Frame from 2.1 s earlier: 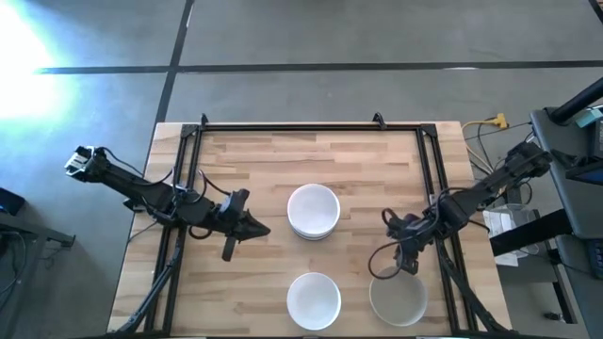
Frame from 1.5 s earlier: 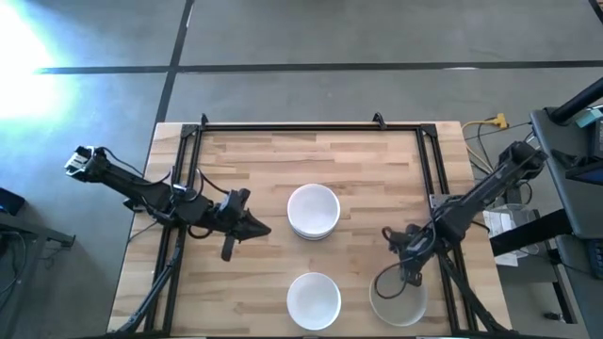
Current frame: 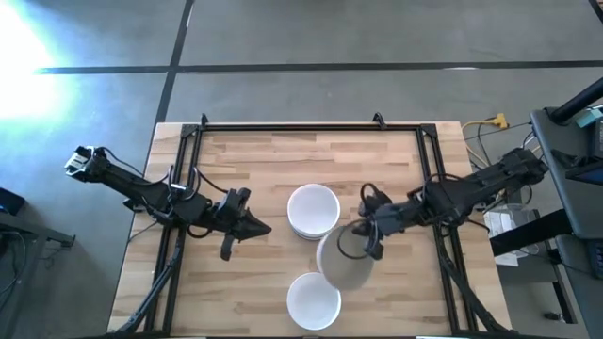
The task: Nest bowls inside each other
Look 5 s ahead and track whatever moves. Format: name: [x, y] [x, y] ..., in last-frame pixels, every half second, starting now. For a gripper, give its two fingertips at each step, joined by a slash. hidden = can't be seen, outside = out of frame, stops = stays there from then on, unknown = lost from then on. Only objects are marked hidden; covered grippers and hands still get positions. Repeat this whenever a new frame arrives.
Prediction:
grey bowl: [345, 258] [315, 218] [316, 203] [317, 206] [314, 210] stops
robot's right gripper: [354, 232]/[354, 232] [330, 194]/[330, 194] [331, 183]/[331, 183] [332, 188]/[332, 188] [330, 194]/[330, 194] [321, 185]/[321, 185] [326, 189]/[327, 189] [325, 183]/[328, 179] [318, 184]/[320, 179] [322, 198]/[324, 194] [323, 195]/[325, 191]

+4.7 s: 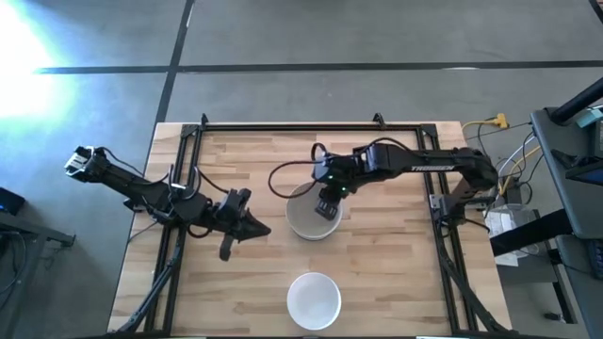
robot's right gripper: [319, 198]/[321, 194] [330, 194]/[332, 191] [347, 238]/[348, 234] [352, 280]/[354, 277] [348, 275]/[350, 273] [341, 272]/[344, 270] [331, 290]/[334, 288] [336, 284]/[340, 282] [336, 286]/[339, 283] [334, 291]/[337, 288] [330, 298]/[331, 298]

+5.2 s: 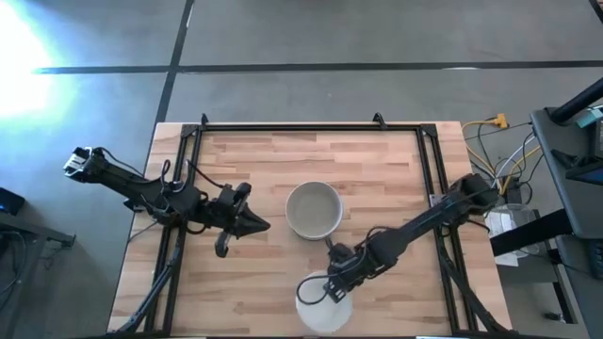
white bowl: [324, 302] [332, 234] [328, 177] [313, 182] [307, 184] [304, 193] [304, 196] [307, 198] [309, 201] [311, 203] [312, 205]
robot's left gripper: [270, 227]/[270, 227] [269, 223]/[269, 223] [266, 215]/[266, 215] [266, 210]/[266, 210] [267, 210]/[267, 210] [267, 210]/[267, 210] stops
robot's right gripper: [339, 287]/[339, 287] [348, 196]/[348, 196] [347, 167]/[347, 167] [326, 166]/[326, 166] [322, 170]/[322, 170] [318, 182]/[318, 182] [318, 182]/[318, 182] [322, 185]/[322, 185] [322, 184]/[322, 184] [325, 188]/[325, 188] [325, 190]/[327, 188]

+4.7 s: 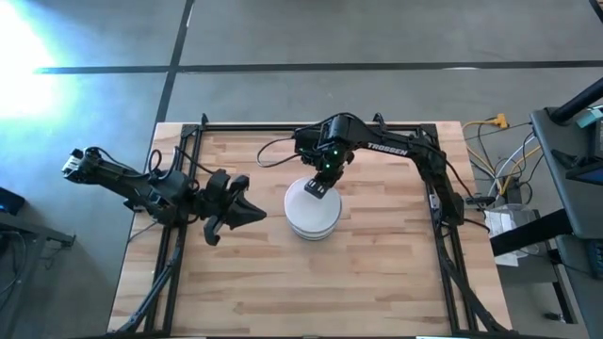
robot's left gripper: [266, 215]/[266, 215] [266, 215]/[266, 215] [266, 215]/[266, 215] [266, 215]/[266, 215] [266, 215]/[266, 215] [267, 215]/[267, 215] [268, 213]/[268, 213] [268, 175]/[268, 175] [210, 133]/[210, 133] [152, 139]/[152, 139] [170, 146]/[170, 146]
robot's right gripper: [326, 188]/[326, 188] [325, 191]/[327, 187] [327, 184]/[331, 179] [320, 179]/[320, 179] [324, 180]/[324, 180] [327, 178]/[327, 178] [321, 158]/[321, 158] [319, 157]/[319, 157] [421, 109]/[421, 109] [447, 115]/[447, 115] [477, 112]/[477, 112]

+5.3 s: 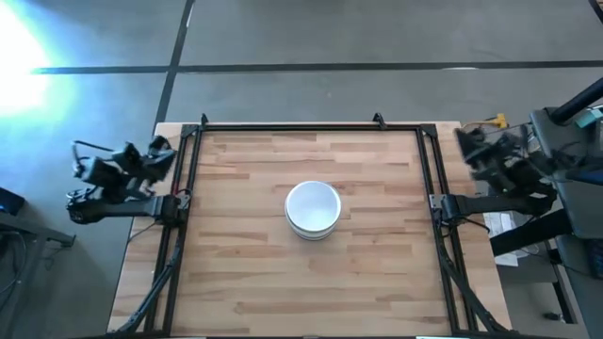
robot's left gripper: [187, 153]/[187, 153] [212, 166]/[212, 166] [222, 173]/[222, 173] [240, 189]/[240, 189] [245, 198]/[245, 198] stops
robot's right gripper: [458, 126]/[458, 126] [419, 149]/[419, 149] [410, 162]/[410, 162] [394, 172]/[394, 172] [382, 184]/[382, 184] stops

